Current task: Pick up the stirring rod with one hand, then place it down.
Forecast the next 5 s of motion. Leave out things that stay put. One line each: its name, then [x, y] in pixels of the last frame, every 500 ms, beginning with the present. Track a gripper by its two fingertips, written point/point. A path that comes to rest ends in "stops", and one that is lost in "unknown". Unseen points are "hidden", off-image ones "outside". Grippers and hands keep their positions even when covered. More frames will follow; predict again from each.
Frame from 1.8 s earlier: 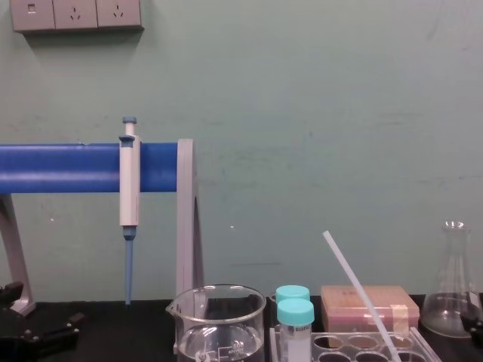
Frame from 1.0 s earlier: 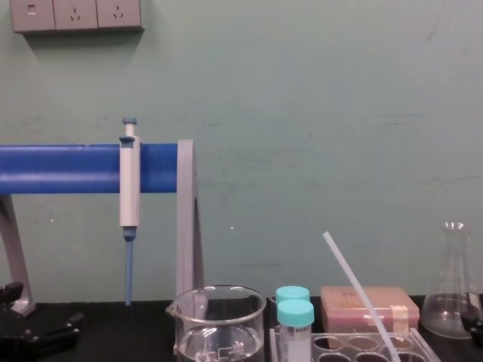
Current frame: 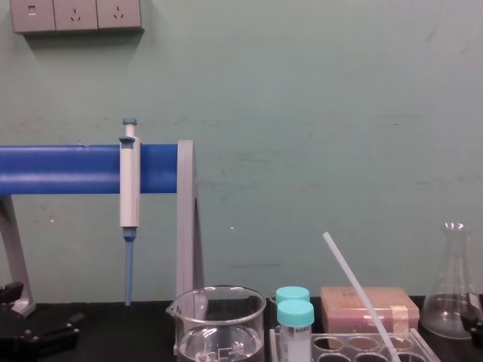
right gripper: [463, 318]/[481, 284] [447, 300]/[481, 263] [424, 281]/[473, 242] [384, 262]/[425, 223] [357, 258]/[391, 223] [339, 265]/[369, 236] [331, 280]/[359, 255] [328, 285]/[356, 259] [328, 284]/[354, 260] [333, 279]/[350, 264] [338, 275]/[347, 267]

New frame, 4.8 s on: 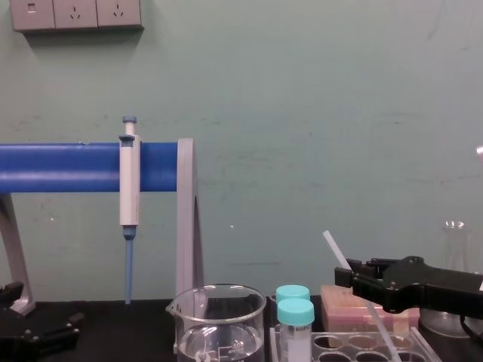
white stirring rod: [366, 305] [369, 304] [372, 304] [383, 271] [386, 195] [407, 193] [408, 204] [408, 215] [409, 223] stops
right gripper: [337, 275]/[347, 266] [340, 275]/[348, 267] [343, 274]/[348, 268] [351, 226]/[356, 222] [359, 151]/[365, 146] [385, 150]/[392, 145] [385, 160]/[393, 155] [386, 171]/[394, 165] [386, 179]/[394, 173] stops

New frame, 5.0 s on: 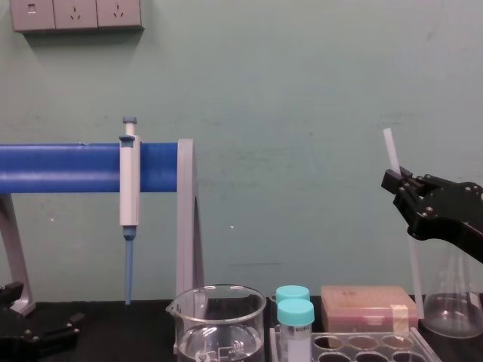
white stirring rod: [409, 223] [409, 223] [409, 223] [409, 223] [409, 223] [409, 223] [397, 230] [390, 238] [383, 253] [377, 272] [376, 285]
right gripper: [386, 179]/[394, 173] [386, 179]/[394, 173] [386, 179]/[394, 173] [386, 179]/[394, 173] [386, 179]/[394, 173] [386, 179]/[394, 173] [374, 185]/[381, 179] [367, 193]/[375, 188] [360, 208]/[367, 203] [354, 227]/[360, 222] [352, 244]/[358, 238]

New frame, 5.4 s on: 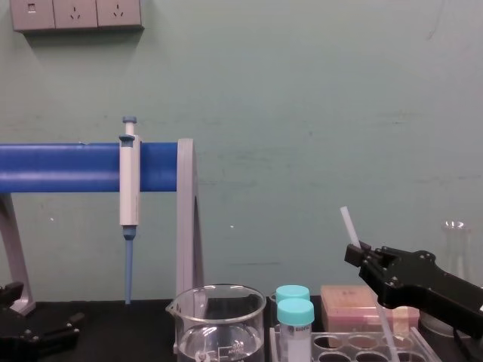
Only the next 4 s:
white stirring rod: [374, 291] [370, 298] [366, 305] stops
right gripper: [349, 253]/[355, 248] [345, 254]/[357, 246] [340, 254]/[358, 244] [332, 260]/[365, 239] [334, 244]/[376, 219] [389, 183]/[444, 173] [427, 227]/[476, 215] [434, 242]/[481, 229] [434, 249]/[481, 235]

